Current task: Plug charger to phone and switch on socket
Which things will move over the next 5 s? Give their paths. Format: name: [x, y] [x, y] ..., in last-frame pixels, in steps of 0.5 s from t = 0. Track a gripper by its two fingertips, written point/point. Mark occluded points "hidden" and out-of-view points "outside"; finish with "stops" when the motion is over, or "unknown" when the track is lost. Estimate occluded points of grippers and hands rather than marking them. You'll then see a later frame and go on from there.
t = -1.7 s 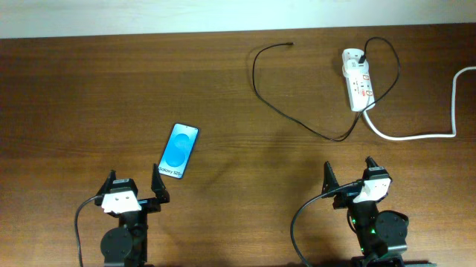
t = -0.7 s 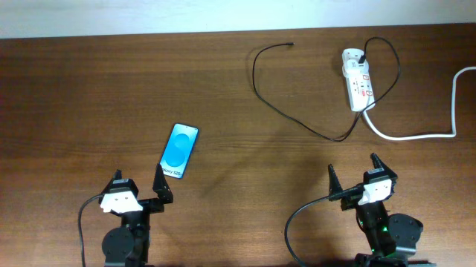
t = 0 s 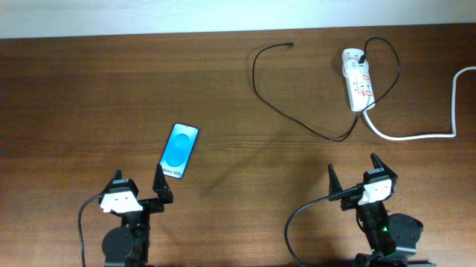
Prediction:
blue-screen Galaxy smartphone: [178, 151] [178, 151] [178, 151] [178, 151] [178, 151] [178, 151] [178, 151] [178, 151] [184, 142] [193, 129] [210, 143]
robot's left gripper: [121, 171]/[159, 165] [125, 170]/[162, 166] [122, 164]/[166, 170] [148, 148]/[186, 154] [155, 147]/[188, 150] [163, 137]/[194, 149] [164, 146]/[193, 158] [168, 149]/[190, 158] [168, 148]/[190, 157] [182, 132]/[206, 132] [198, 147]/[223, 137]

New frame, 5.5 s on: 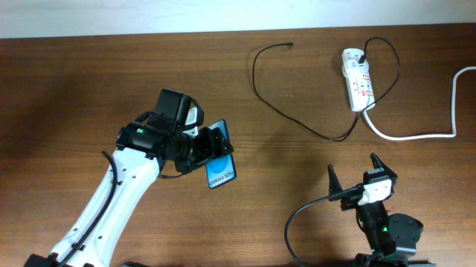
blue-screen Galaxy smartphone: [216, 154] [215, 150] [214, 146] [212, 143] [207, 141] [205, 139] [205, 135] [206, 127] [205, 120] [203, 115] [204, 115]
robot's left gripper: [206, 160]/[230, 149] [214, 159]/[230, 139] [211, 157]/[227, 136] [207, 153]/[223, 133] [198, 149]/[218, 133] [195, 146]/[216, 131] [196, 143]/[216, 129] [200, 135]/[215, 114] [201, 130]/[214, 107] [198, 126]/[211, 103] [198, 126]/[211, 103]
robot's right gripper: [331, 166]/[369, 157] [331, 166]/[369, 157] [329, 166]/[367, 156] [305, 189]/[312, 185] [304, 201]/[305, 189] [308, 153]/[314, 152] [255, 158]/[274, 148] [232, 154]/[254, 138] [227, 140]/[249, 128] [218, 130]/[242, 121] [214, 126]/[237, 118]

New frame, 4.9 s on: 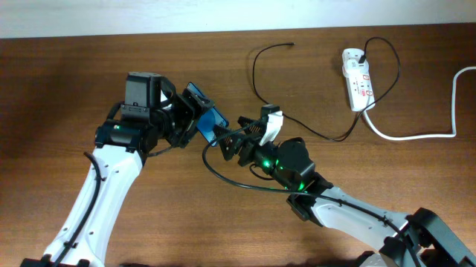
blue-screen Galaxy smartphone: [203, 115] [209, 117] [213, 117] [214, 117] [214, 119] [212, 119] [212, 120] [215, 126] [217, 132] [208, 137] [204, 133]
robot's left gripper: [198, 126]/[211, 103] [201, 127]/[214, 104] [207, 129]/[221, 107] [207, 129]/[221, 107] [207, 129]/[221, 107] [206, 131]/[221, 109] [205, 130]/[220, 108] [204, 132]/[223, 103] [169, 120]/[192, 99] [148, 142]/[176, 125] [166, 167]/[180, 131]
robot's right gripper: [216, 127]/[238, 120] [211, 127]/[232, 120] [213, 126]/[228, 121] [211, 129]/[221, 125] [212, 132]/[219, 130] [214, 128]/[218, 127] [217, 126]/[218, 126] [214, 125]/[214, 125] [230, 126]/[230, 126] [219, 140]/[219, 140] [218, 133]/[218, 133]

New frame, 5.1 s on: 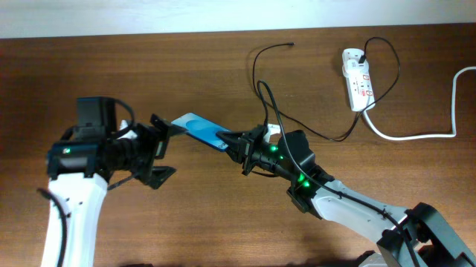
blue-screen Galaxy smartphone: [203, 132] [203, 134] [204, 133] [206, 129] [207, 125] [207, 122] [196, 134] [183, 150] [169, 166] stops
robot's left gripper: [174, 168]/[185, 130] [198, 154]/[205, 121] [196, 147]/[199, 117] [203, 134]/[204, 120] [203, 124]/[204, 121] [204, 121]/[205, 119] [203, 129]/[203, 127] [188, 134]/[188, 134] [169, 164]/[170, 163] stops
robot's right gripper: [218, 134]/[218, 134] [216, 137]/[216, 138] [215, 135]/[215, 135] [216, 132]/[216, 132] [218, 126]/[218, 127] [219, 124]/[219, 125] [217, 127]/[215, 134] [216, 127]/[216, 159] [219, 177]/[241, 190] [271, 183]/[303, 196] [270, 106]/[298, 123]

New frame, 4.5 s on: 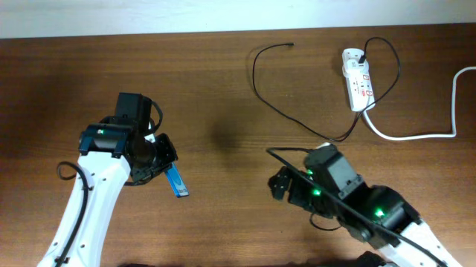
black charger cable: [327, 98] [327, 98] [327, 98] [328, 100] [329, 107] [330, 113] [331, 116] [331, 114] [331, 114] [331, 114] [335, 119]
robot's right gripper: [271, 183]/[303, 196] [270, 106]/[298, 123] [290, 112]/[320, 118] [293, 129]/[316, 129] [304, 142]/[308, 142] [316, 175]/[317, 175] [290, 145]/[322, 145] [282, 81]/[303, 102] [289, 70]/[292, 90] [289, 73]/[290, 84] [288, 82]/[288, 82]

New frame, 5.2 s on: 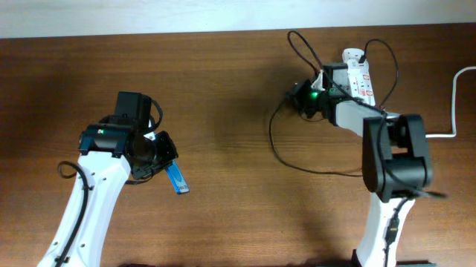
blue-screen Galaxy smartphone: [168, 165] [187, 144] [205, 123] [220, 106] [219, 103] [221, 104] stops
black charger cable: [337, 122] [337, 127] [336, 133] [335, 137] [329, 136] stops
robot's left gripper: [169, 162]/[170, 161] [195, 136]/[196, 136] [225, 110]/[225, 110] [219, 96]/[219, 95] [219, 95]/[219, 95] [221, 99]/[222, 99] [222, 100]/[222, 100] stops
robot's right gripper: [285, 95]/[285, 95] [288, 137]/[288, 137] [269, 186]/[269, 186] [258, 175]/[258, 175] [242, 176]/[242, 176] [239, 170]/[239, 169] stops

